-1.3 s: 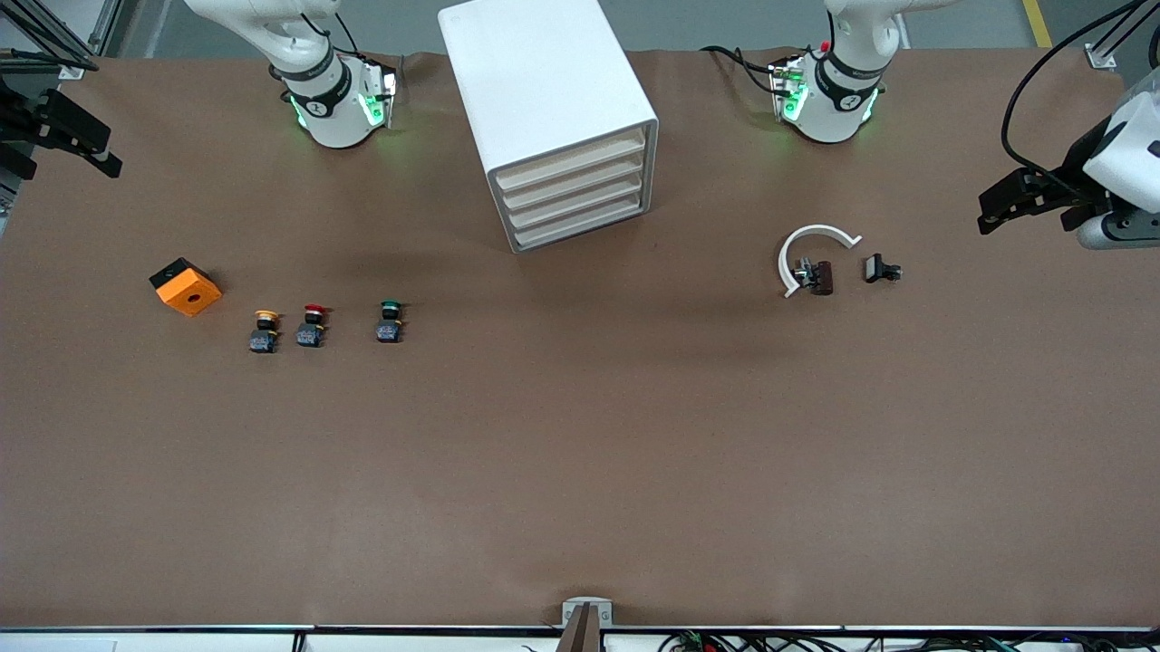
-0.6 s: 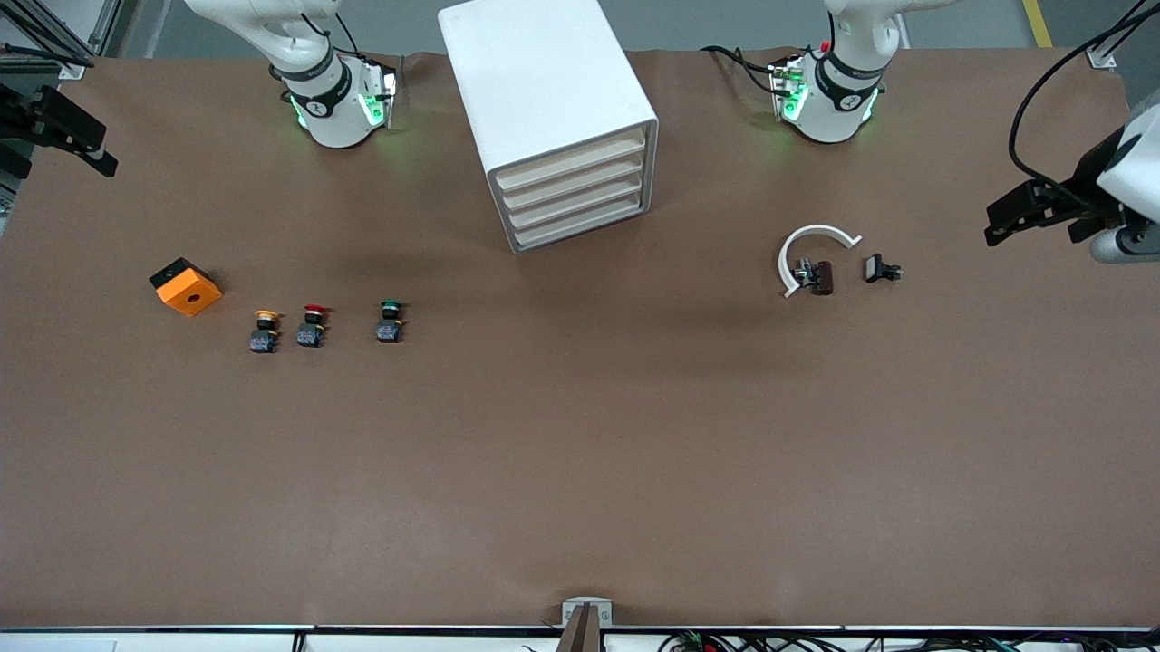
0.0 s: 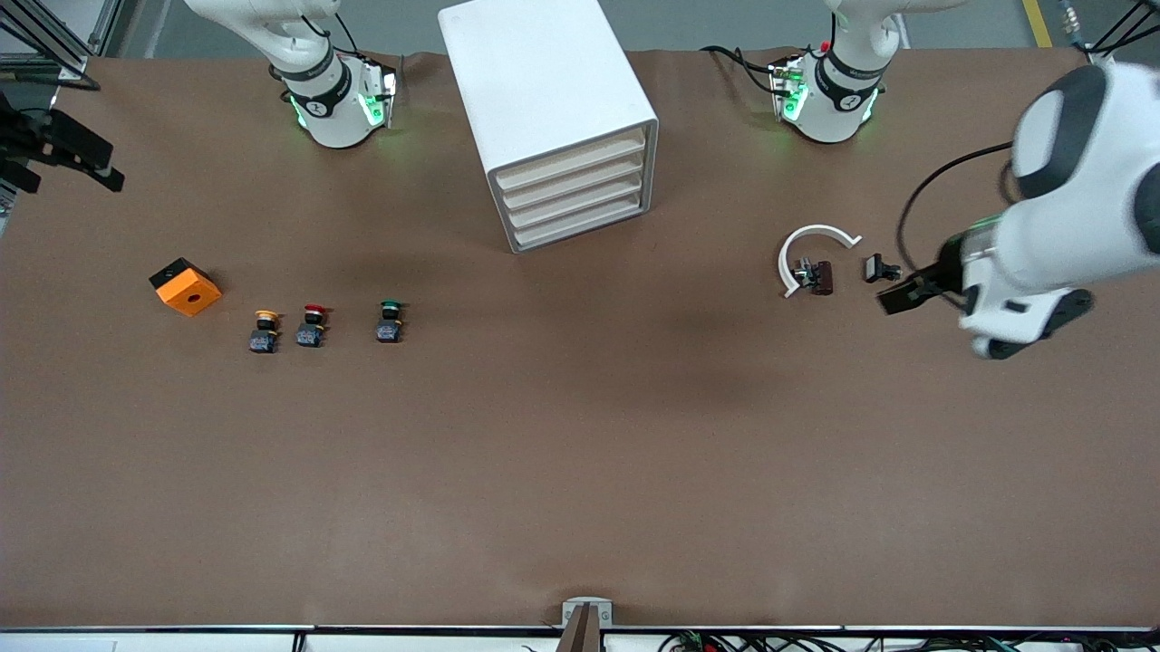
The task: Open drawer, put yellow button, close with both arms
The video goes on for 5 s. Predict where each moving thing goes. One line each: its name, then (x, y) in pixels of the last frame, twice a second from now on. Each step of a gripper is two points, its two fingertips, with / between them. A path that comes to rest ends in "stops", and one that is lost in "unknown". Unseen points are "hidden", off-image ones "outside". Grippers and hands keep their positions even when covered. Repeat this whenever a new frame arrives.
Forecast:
white cabinet drawer: (553, 98) (553, 98) (553, 98) (553, 98) (553, 98) (553, 98) (553, 98) (553, 98) (556, 108) (563, 127) (575, 158)
robot's left gripper: (883, 299)/(937, 266) (754, 320)/(782, 270) (681, 314)/(688, 261) (635, 295)/(628, 247) (599, 259)/(590, 215) (589, 232)/(583, 189) (590, 204)/(589, 164) (581, 183)/(582, 157) (577, 165)/(577, 160) (590, 187)/(590, 182) (602, 215)/(602, 210)
robot's right gripper: (42, 187)/(120, 186) (82, 235)/(152, 235) (67, 267)/(133, 272) (106, 311)/(164, 318) (165, 332)/(216, 337) (203, 336)/(249, 341) (225, 334)/(269, 339) (236, 335)/(281, 338) (241, 334)/(285, 337) (255, 337)/(275, 338) (242, 332)/(261, 335)

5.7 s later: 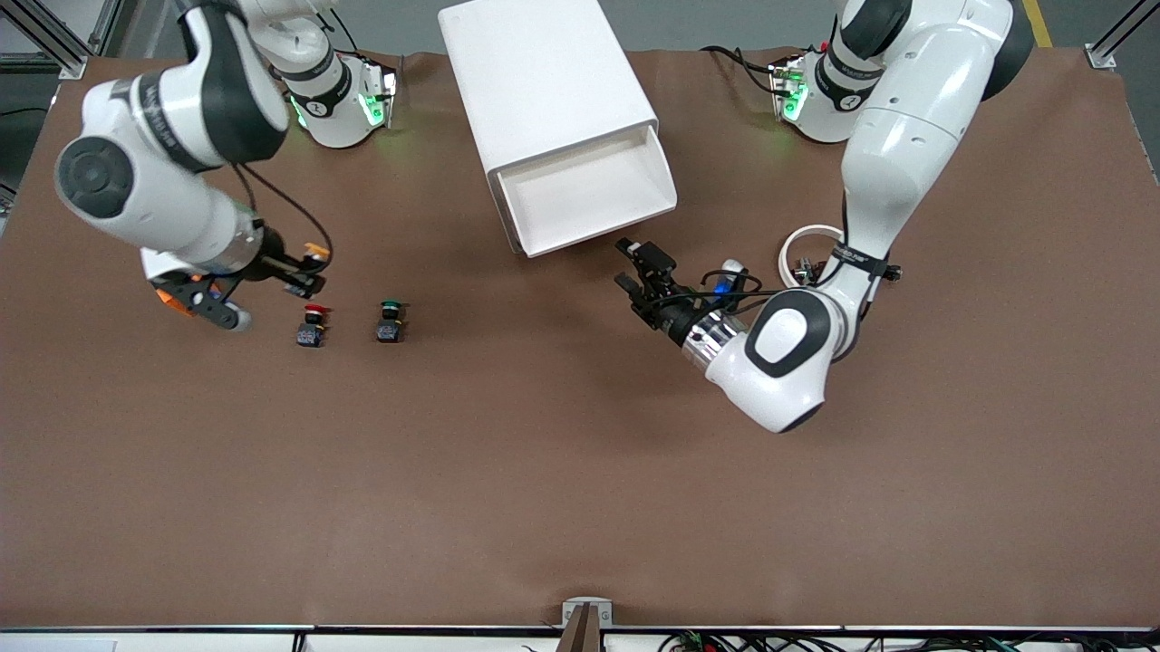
yellow push button: (310, 270) (414, 240) (518, 211) (575, 195) (608, 187) (627, 187) (629, 188) (629, 188) (629, 188) (629, 188) hidden
robot's left gripper: (617, 272)/(617, 242) (679, 335)/(685, 282) (764, 357)/(775, 296) (801, 357)/(828, 301) (815, 353)/(855, 305) (816, 351)/(863, 310) (800, 352)/(859, 328) (746, 349)/(806, 334) (679, 329)/(734, 315) (635, 294)/(687, 278) (597, 257)/(647, 241)
robot's right gripper: (295, 275)/(315, 286) (414, 220)/(432, 236) (517, 201)/(531, 220) (566, 187)/(576, 207) (599, 183)/(606, 203) (620, 182)/(626, 202) (618, 178)/(630, 211) (587, 158)/(622, 200) (524, 198)/(578, 222) (411, 283)/(473, 290) (281, 342)/(346, 338)

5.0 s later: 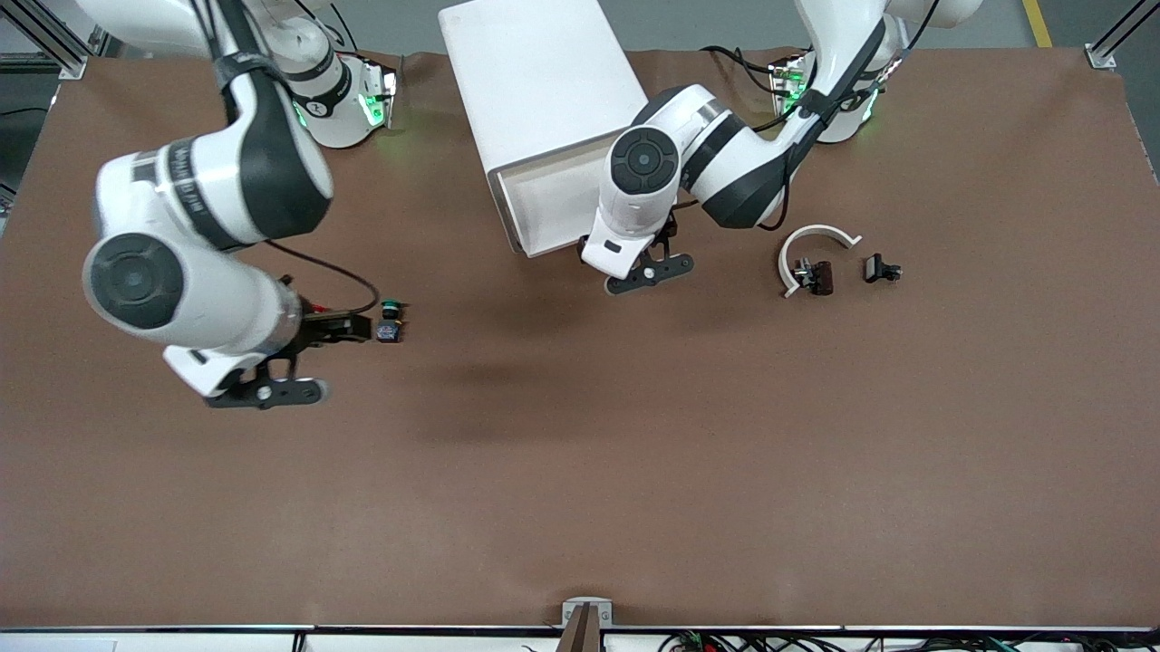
white cabinet drawer: (578, 167) (571, 148) (560, 117) (554, 101) stops
robot's left gripper: (598, 257)/(648, 242) (580, 234)/(629, 220) (564, 202)/(613, 189) (555, 188)/(602, 174) (595, 247)/(644, 226) (693, 328)/(748, 309) (810, 364)/(875, 355) (919, 346)/(994, 343) (953, 282)/(1031, 280) (953, 220)/(1030, 216) (951, 210)/(1026, 207)
robot's right gripper: (291, 339)/(356, 336) (180, 350)/(245, 347) (90, 313)/(164, 313) (64, 292)/(141, 293) (35, 272)/(117, 274) (38, 230)/(119, 231) (28, 203)/(110, 205) (32, 193)/(112, 194) (42, 183)/(122, 183) stops

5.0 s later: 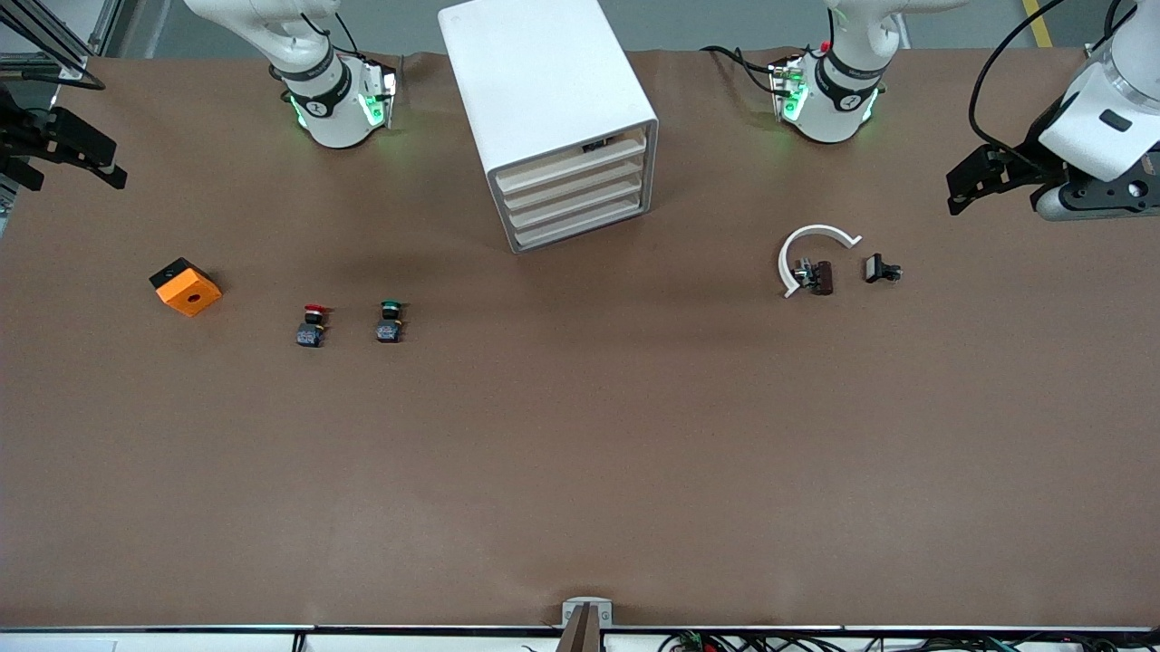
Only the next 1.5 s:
robot's left gripper: (953, 210)/(1029, 206) (969, 203)/(1048, 199) stops

